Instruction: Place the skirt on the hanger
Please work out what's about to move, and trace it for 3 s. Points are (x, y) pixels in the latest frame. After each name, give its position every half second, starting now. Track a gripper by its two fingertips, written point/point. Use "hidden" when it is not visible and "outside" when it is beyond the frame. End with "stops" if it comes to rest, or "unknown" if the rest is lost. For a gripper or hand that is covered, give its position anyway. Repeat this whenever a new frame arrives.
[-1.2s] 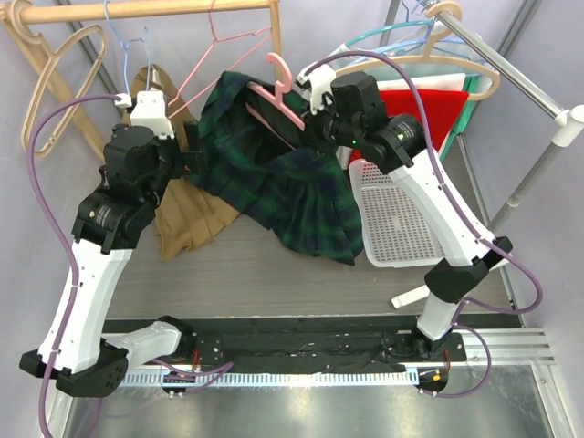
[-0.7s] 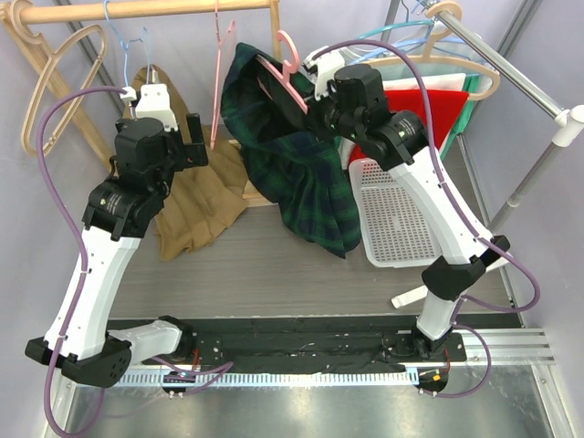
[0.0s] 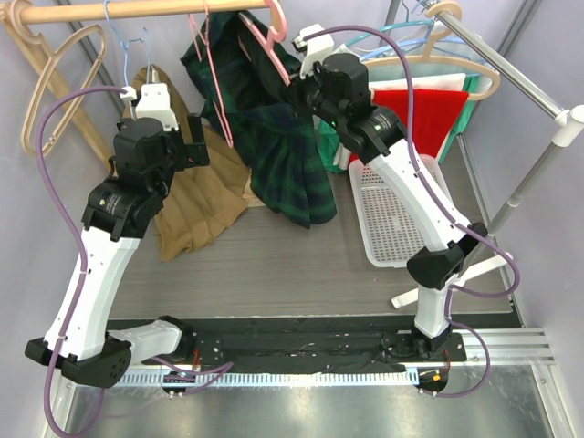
green plaid skirt: (265, 120) (252, 107) (247, 103) (244, 101) (247, 106) (253, 115) (259, 124)
pink plastic hanger: (266, 47) (256, 40) (253, 36) (251, 32) (251, 32) (252, 35) (254, 37)
robot's left gripper: (158, 141)/(201, 138) (156, 141)/(199, 138) (155, 144)/(198, 141) (155, 148)/(198, 144) (158, 155)/(200, 153) (158, 182)/(199, 178) (180, 215)/(216, 209)
robot's right gripper: (288, 90)/(290, 90) (273, 84)/(274, 84) (263, 72)/(264, 72) (264, 68)/(267, 67) (258, 53)/(286, 46) (317, 100)/(355, 90) (335, 188)/(368, 181)

